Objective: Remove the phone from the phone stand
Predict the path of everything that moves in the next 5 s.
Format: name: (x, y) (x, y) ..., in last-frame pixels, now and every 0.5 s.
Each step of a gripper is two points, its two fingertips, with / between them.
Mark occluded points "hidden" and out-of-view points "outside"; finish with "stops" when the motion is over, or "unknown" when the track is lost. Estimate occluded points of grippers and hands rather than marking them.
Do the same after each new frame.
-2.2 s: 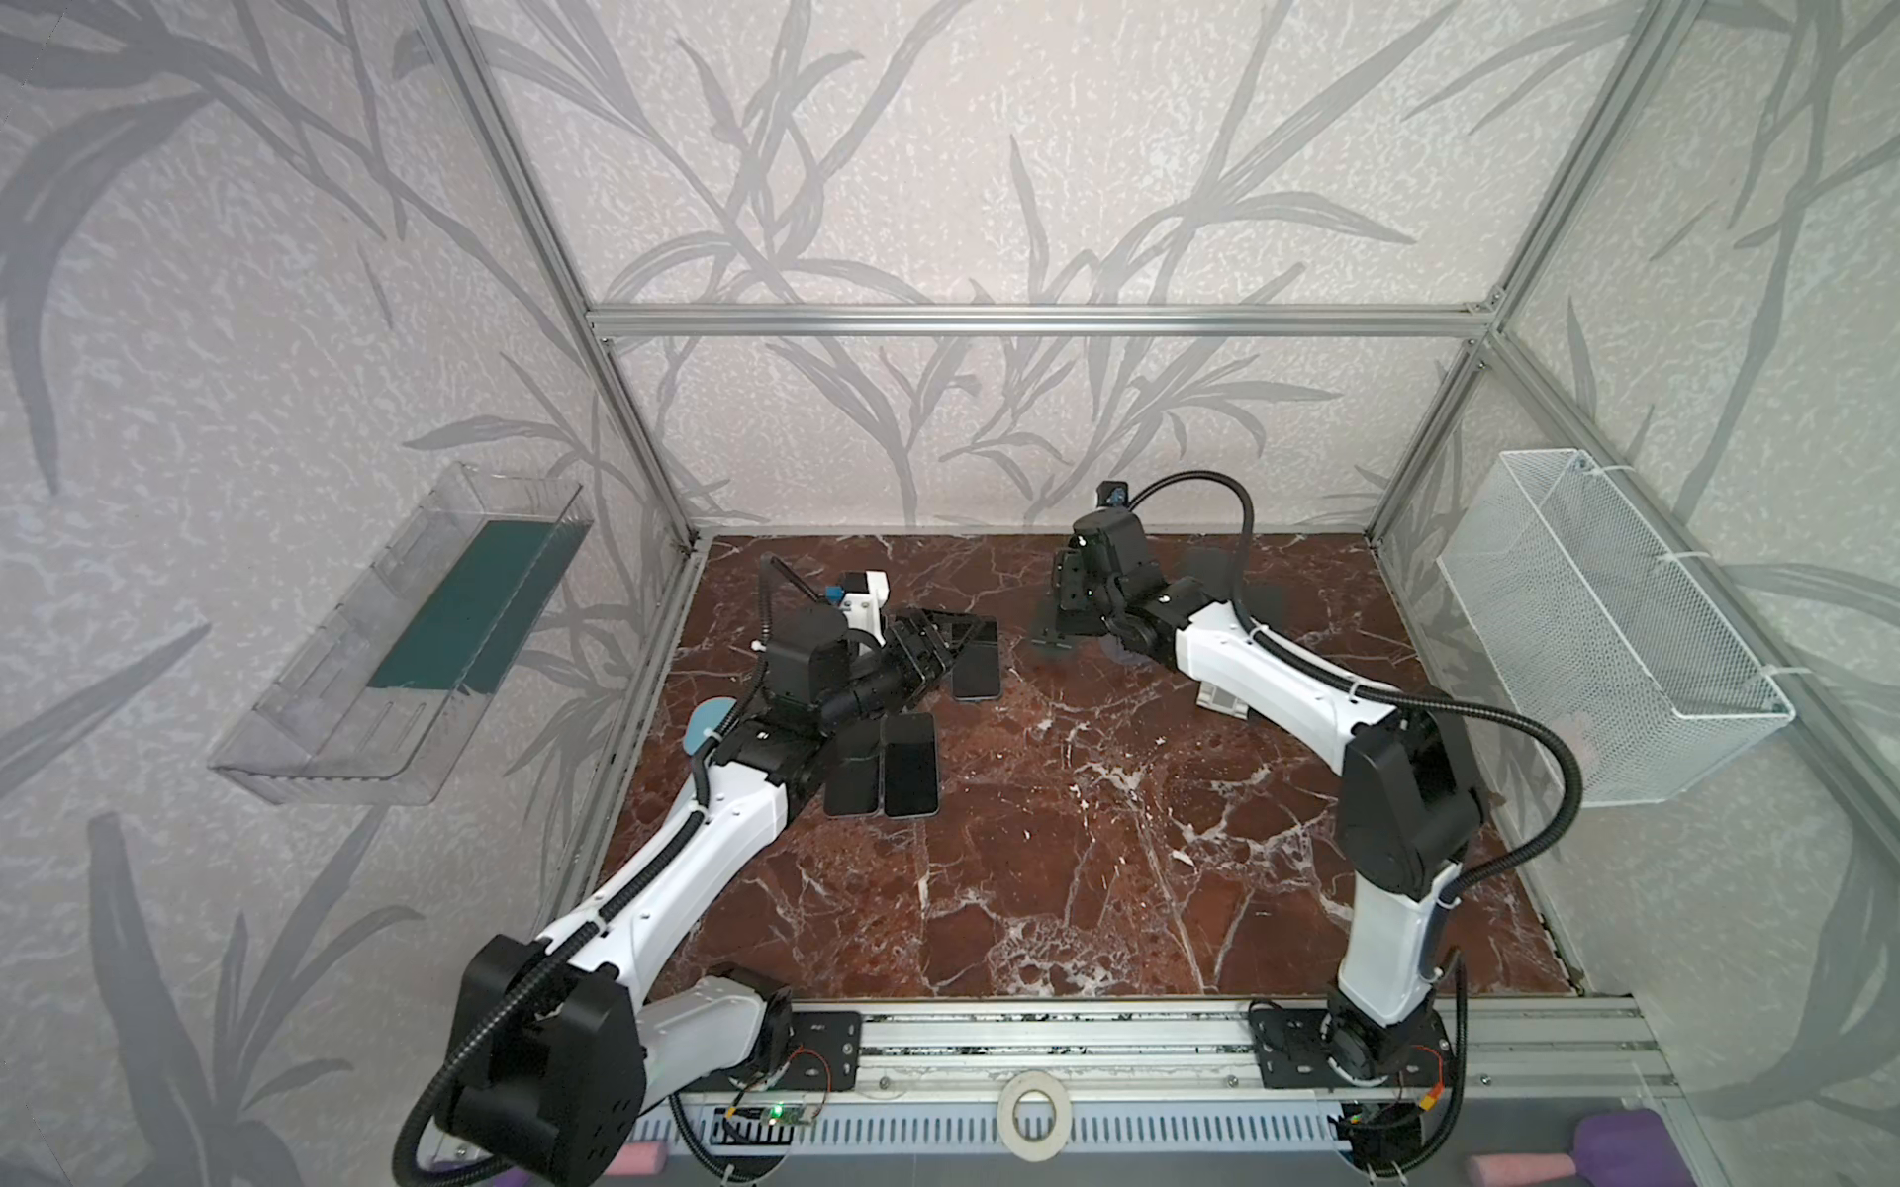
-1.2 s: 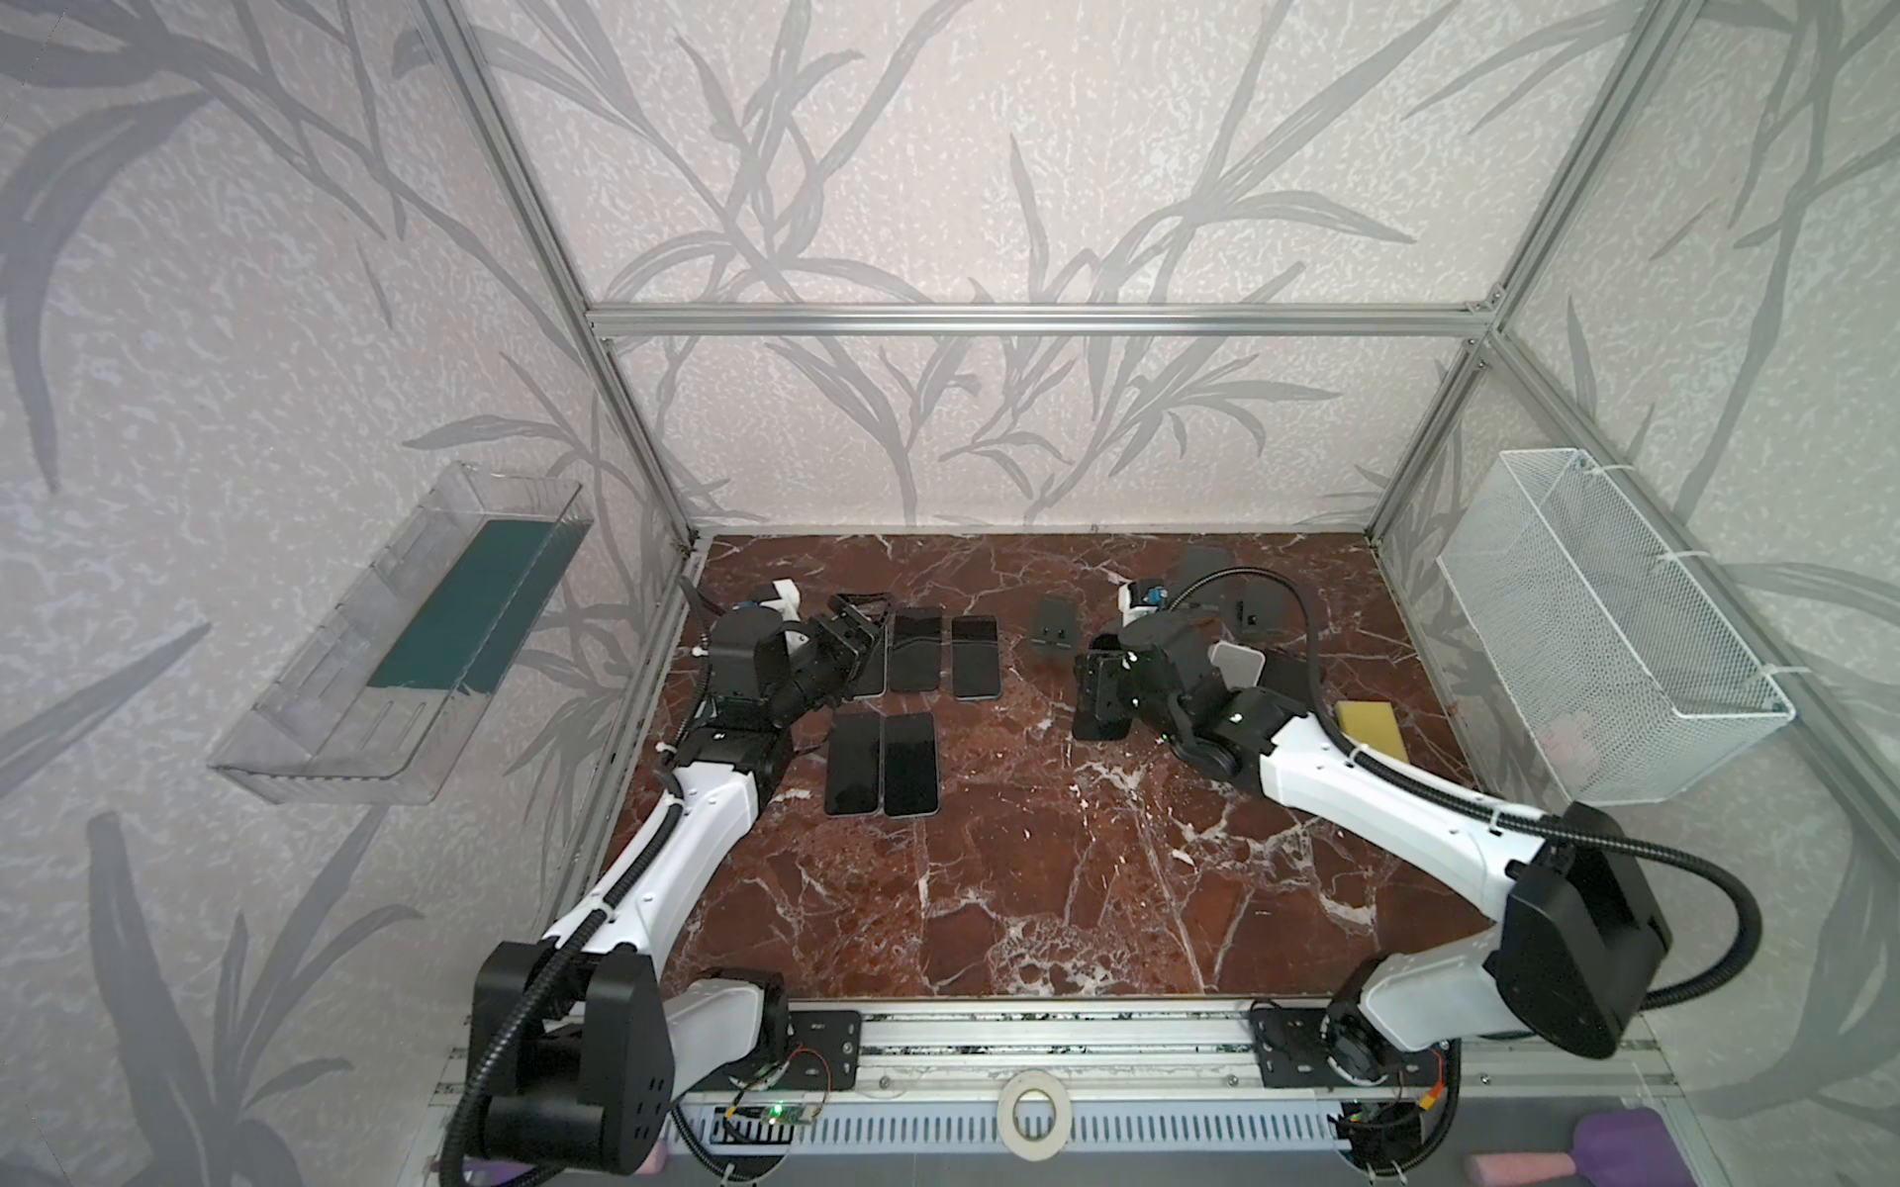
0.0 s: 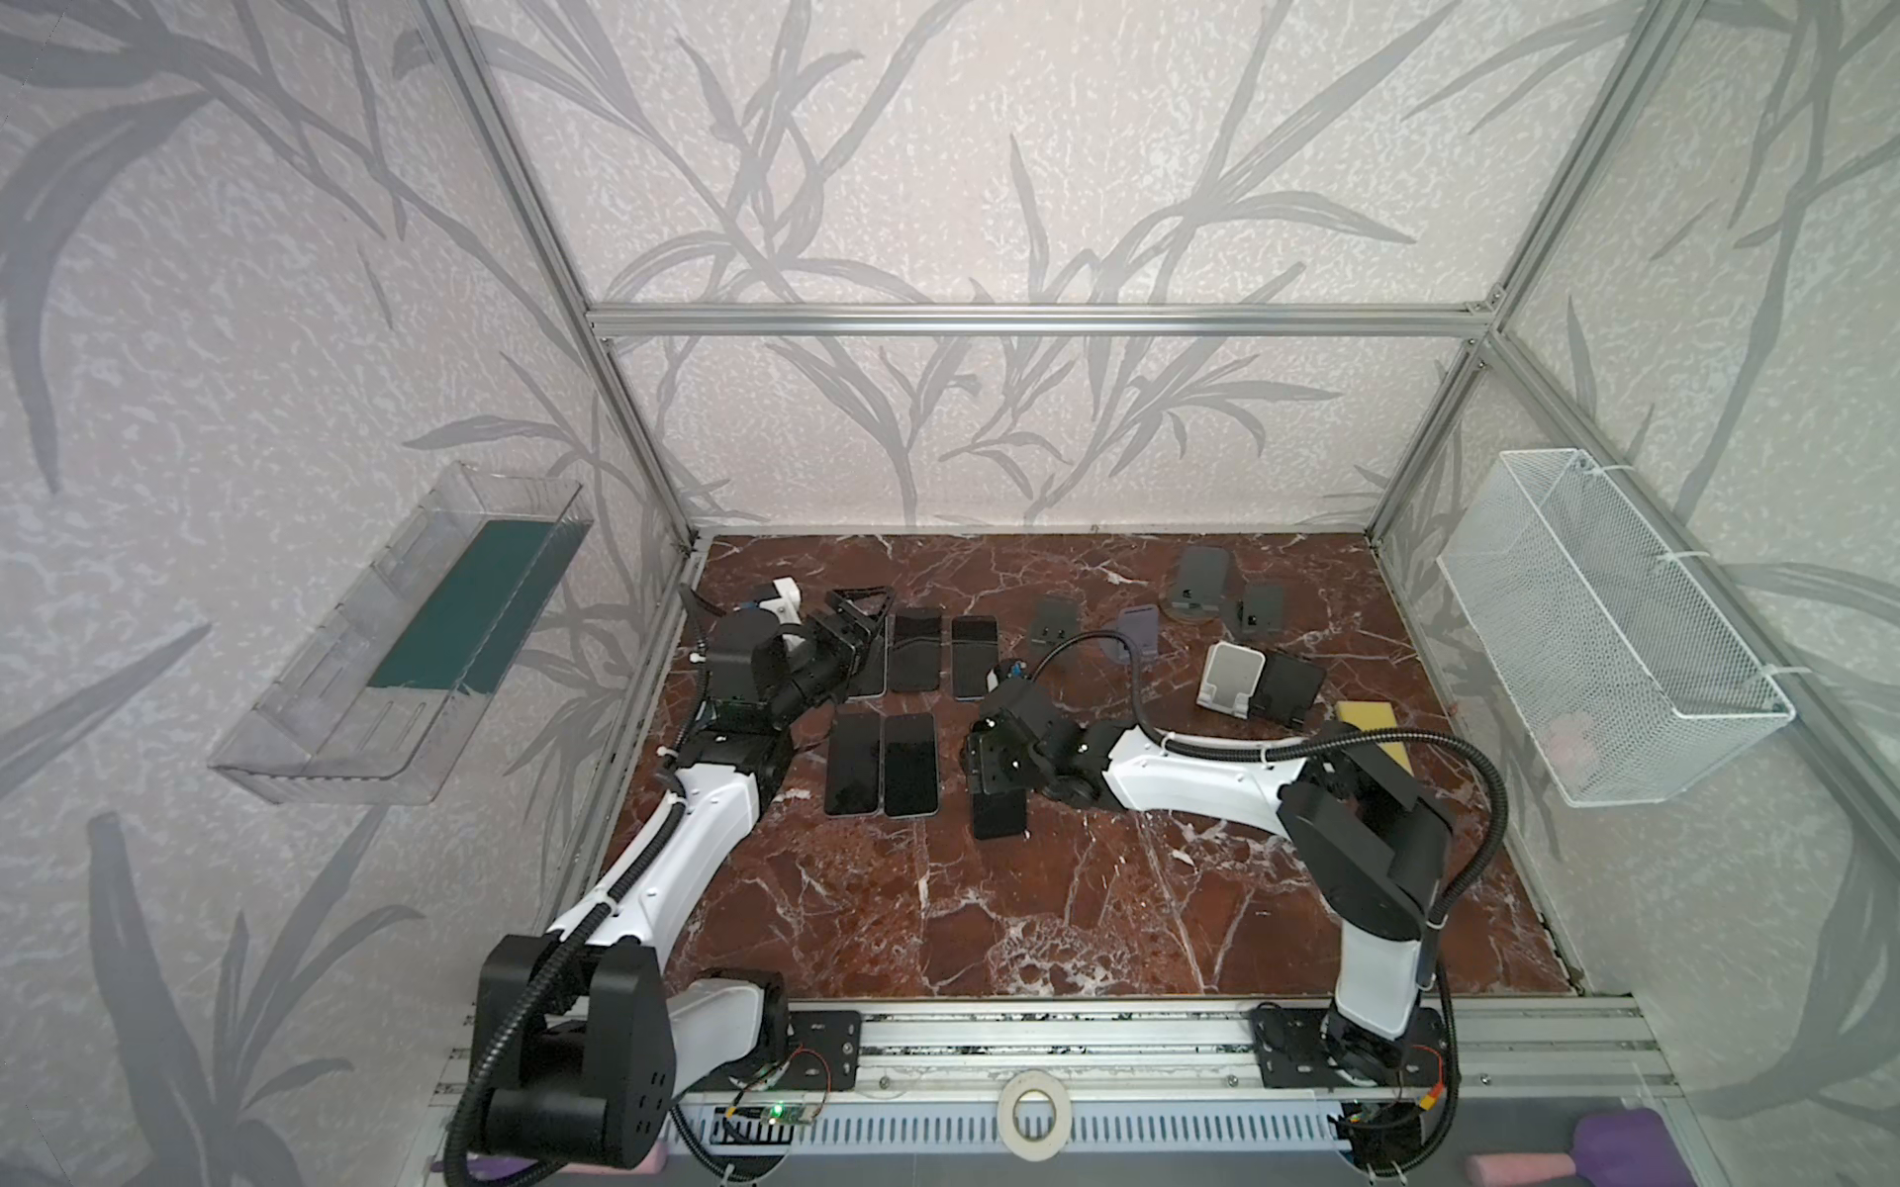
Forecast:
robot's left gripper: (881, 634)/(892, 592) (881, 634)/(893, 592) (881, 634)/(893, 592) (881, 633)/(892, 591) (882, 634)/(892, 592) (883, 633)/(892, 591) (883, 633)/(892, 591) (879, 637)/(895, 597) (843, 604)/(902, 583) (786, 646)/(864, 633) (816, 644)/(892, 644)
robot's right gripper: (956, 754)/(1004, 748) (952, 754)/(998, 751) (940, 739)/(987, 739) (939, 739)/(987, 739) (939, 741)/(988, 741) (942, 744)/(992, 745) (950, 746)/(1000, 749) (996, 706)/(1055, 696) (1103, 706)/(1182, 674) (1115, 771)/(1186, 729) (1110, 772)/(1179, 726)

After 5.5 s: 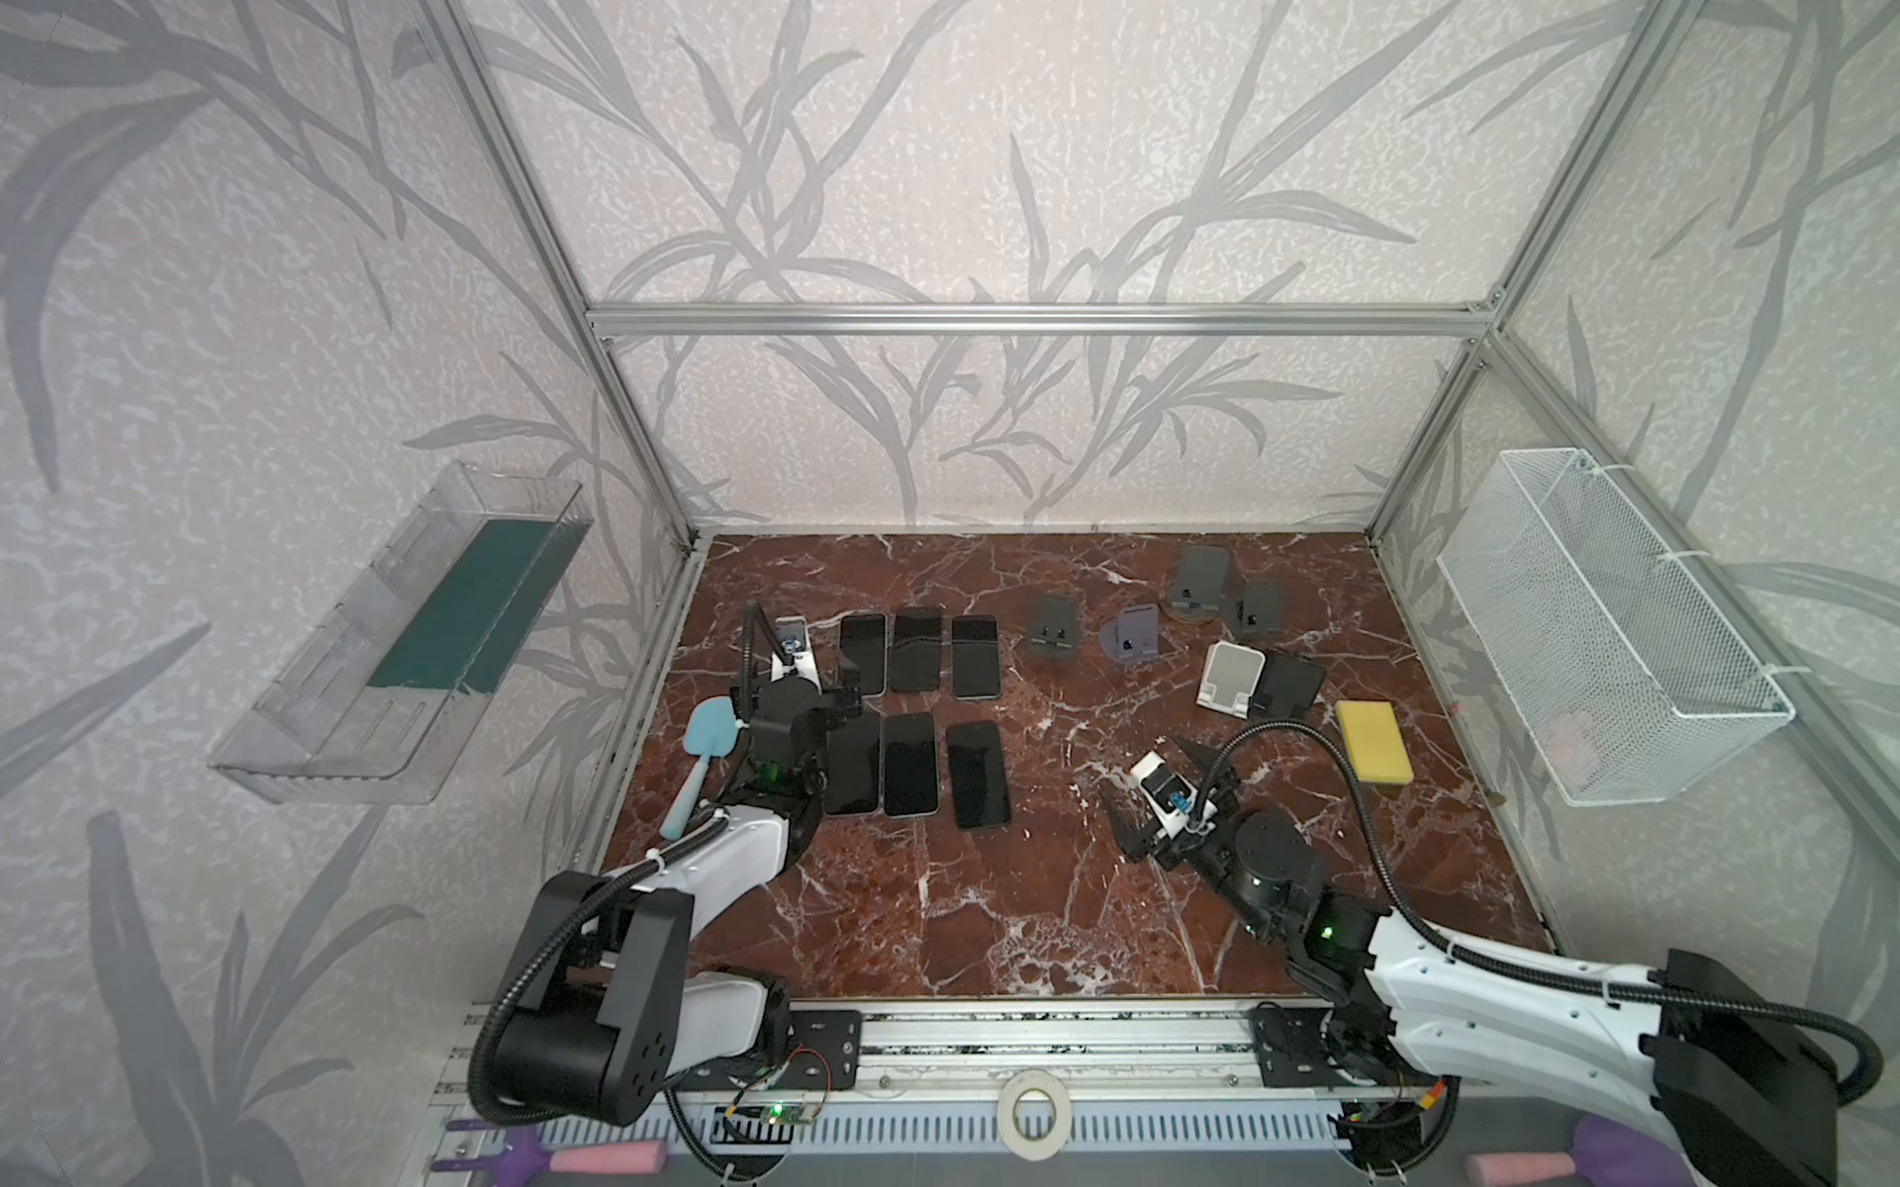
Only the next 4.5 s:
robot's left gripper: (764, 660)/(840, 656) (737, 693)/(808, 682) stops
robot's right gripper: (1102, 786)/(1165, 732) (1104, 788)/(1169, 735) (1110, 777)/(1177, 726) (1120, 767)/(1187, 718) (1237, 660)/(1318, 656) (1220, 714)/(1292, 707) (1222, 684)/(1295, 680) stops

